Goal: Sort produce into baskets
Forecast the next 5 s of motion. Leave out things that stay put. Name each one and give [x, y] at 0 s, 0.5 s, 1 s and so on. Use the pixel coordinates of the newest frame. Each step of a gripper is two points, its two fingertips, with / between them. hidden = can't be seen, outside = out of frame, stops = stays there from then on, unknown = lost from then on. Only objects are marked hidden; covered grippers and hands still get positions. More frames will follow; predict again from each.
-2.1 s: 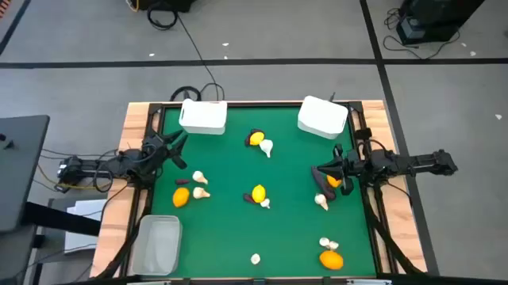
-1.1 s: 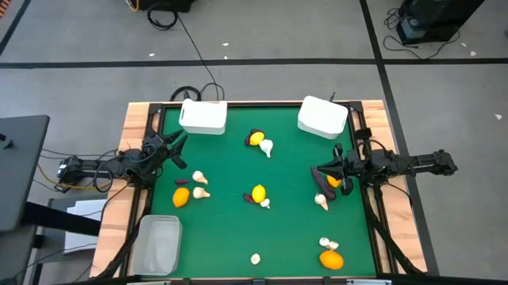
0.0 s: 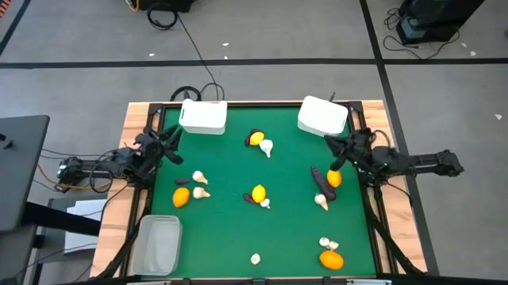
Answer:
orange-yellow lemon: [334, 178] [334, 178] [334, 178] [335, 179] [336, 180] [336, 180] [321, 159] [329, 116] [330, 118] stops
robot's left gripper: [179, 126]/[182, 130] [194, 133]/[198, 138] [214, 140]/[217, 145] [223, 144]/[226, 149] stops
robot's right gripper: [323, 137]/[323, 136] [315, 155]/[316, 154] [306, 162]/[307, 161] [326, 180]/[336, 174] [329, 177]/[342, 171] [330, 181]/[341, 177] [316, 159]/[324, 156] [324, 115]/[333, 112] [325, 116]/[336, 111] [275, 123]/[284, 116] [255, 140]/[261, 127]

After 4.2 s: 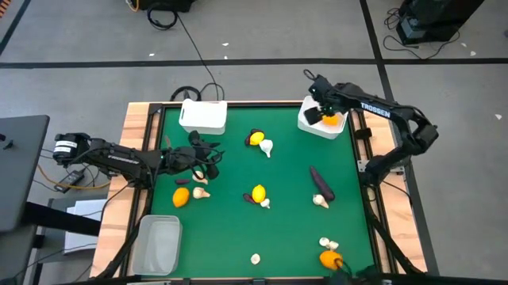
yellow lemon: [256, 139] [256, 138] [256, 138] [256, 138] [259, 131] [286, 108] [312, 112] [314, 117] hidden [313, 117] [313, 117]
robot's left gripper: [221, 144]/[225, 151] [221, 144]/[225, 151] [221, 145]/[224, 152] [220, 145]/[224, 152] [220, 145]/[223, 152] [220, 145]/[223, 152] [220, 145]/[223, 152] [219, 146]/[223, 153] [215, 148]/[219, 154] [195, 176]/[199, 182] [175, 199]/[182, 205]
robot's right gripper: [315, 116]/[327, 111] [262, 134]/[269, 127] [253, 144]/[259, 129] [254, 146]/[258, 134] [259, 138]/[263, 128] [284, 117]/[290, 107] [313, 113]/[322, 107] [308, 117]/[320, 110] [291, 120]/[302, 110] [263, 142]/[270, 130] [252, 151]/[256, 138]

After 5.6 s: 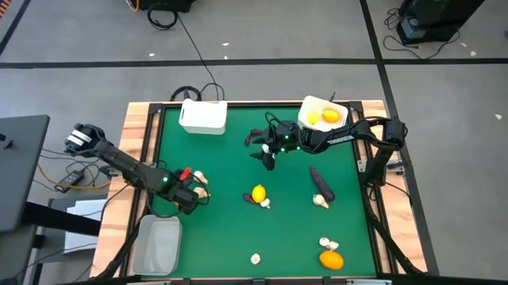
orange-yellow lemon: [181, 197] [194, 188] [225, 169] [237, 162] [241, 162] [253, 155] [293, 124] [313, 119] [322, 125] hidden [323, 126]
small white garlic: [265, 203] [265, 203] [265, 203] [265, 203] [265, 203] [265, 203] [265, 203] [265, 203] [265, 203] [265, 203] [273, 180]
robot's left gripper: [176, 190]/[188, 201] [189, 184]/[196, 195] [224, 161]/[229, 176] [237, 154]/[243, 169] [241, 154]/[247, 168] [231, 154]/[238, 171] [220, 155]/[228, 171] [219, 156]/[227, 171] [229, 159]/[236, 175] [259, 179]/[263, 195] [261, 187]/[265, 201]
robot's right gripper: [250, 155]/[253, 143] [248, 168]/[250, 156] [240, 172]/[239, 160] [238, 170]/[239, 154] [238, 168]/[239, 155] [249, 158]/[253, 148] [286, 127]/[295, 119] [313, 123]/[324, 117] [305, 121]/[318, 114] [287, 141]/[296, 131] [285, 147]/[294, 137]

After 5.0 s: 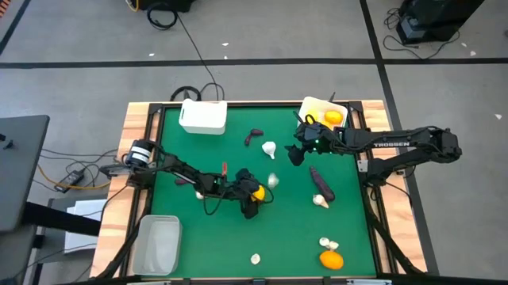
yellow lemon: [258, 193] [259, 183] [257, 168] [252, 152] [249, 147] [245, 149] [243, 155] [238, 159] [235, 162] [239, 154] [241, 146]
small white garlic: [273, 180] [292, 151] [303, 134] [303, 134] [303, 134] hidden hidden hidden hidden [303, 134] [303, 134]
robot's left gripper: [261, 187]/[265, 201] [263, 178]/[266, 192] [263, 168]/[266, 182] [246, 165]/[250, 177] [239, 155]/[244, 168] [230, 154]/[236, 166] [234, 150]/[239, 161] [241, 153]/[245, 164] [238, 154]/[242, 162] [247, 147]/[251, 155] [252, 138]/[257, 145]
robot's right gripper: [285, 147]/[294, 137] [279, 165]/[286, 154] [261, 185]/[263, 174] [261, 164]/[265, 149] [251, 151]/[254, 137] [250, 156]/[251, 142] [254, 169]/[255, 157] [257, 170]/[259, 156] [257, 168]/[259, 154] [250, 178]/[252, 165] [239, 167]/[242, 154]

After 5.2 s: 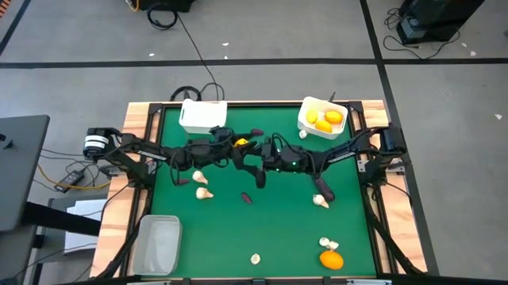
yellow lemon: [241, 143] [241, 144] [243, 143] hidden hidden [307, 115] stops
robot's left gripper: [252, 136]/[257, 143] [252, 137]/[257, 144] [252, 136]/[257, 144] [244, 134]/[250, 148] [243, 155]/[246, 167] [242, 158]/[246, 169] [246, 162]/[246, 174] [253, 144]/[253, 157] [256, 137]/[255, 151] [256, 135]/[256, 149] [257, 131]/[257, 146]
robot's right gripper: [239, 163]/[242, 149] [239, 153]/[245, 141] [240, 152]/[244, 143] [253, 150]/[258, 143] [302, 123]/[310, 118] [313, 118]/[328, 111] [303, 167]/[312, 158] [328, 208]/[338, 198] [332, 254]/[338, 242] [327, 267]/[334, 255] [328, 273]/[336, 261]

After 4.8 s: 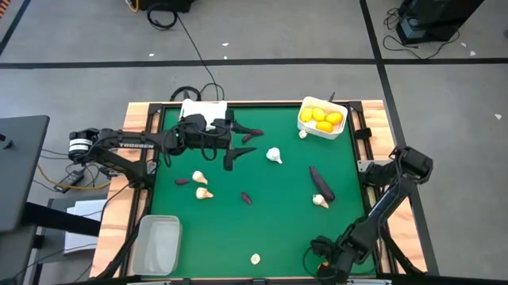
large orange lemon: [331, 260] [331, 260] [322, 253] hidden hidden [314, 120] stops
large purple eggplant: [322, 184] [322, 184] [322, 184] [322, 184] [322, 184] [322, 184] [322, 184] [322, 184] [319, 181] [314, 178] [287, 157]
robot's left gripper: [257, 132]/[257, 147] [257, 131]/[257, 146] [257, 131]/[257, 146] [254, 128]/[256, 142] [252, 138]/[254, 151] [251, 142]/[253, 154] [250, 141]/[252, 154] [250, 141]/[252, 154] [250, 141]/[252, 153] [253, 141]/[255, 154] [273, 150]/[273, 162]
robot's right gripper: [326, 276]/[334, 264] [327, 270]/[334, 260] [320, 257]/[326, 246] [311, 163]/[322, 156] [318, 116]/[330, 112] [311, 107]/[325, 101] [309, 150]/[320, 139] [319, 181]/[329, 171] [317, 188]/[326, 180] [307, 172]/[309, 170] [279, 145]/[282, 142]

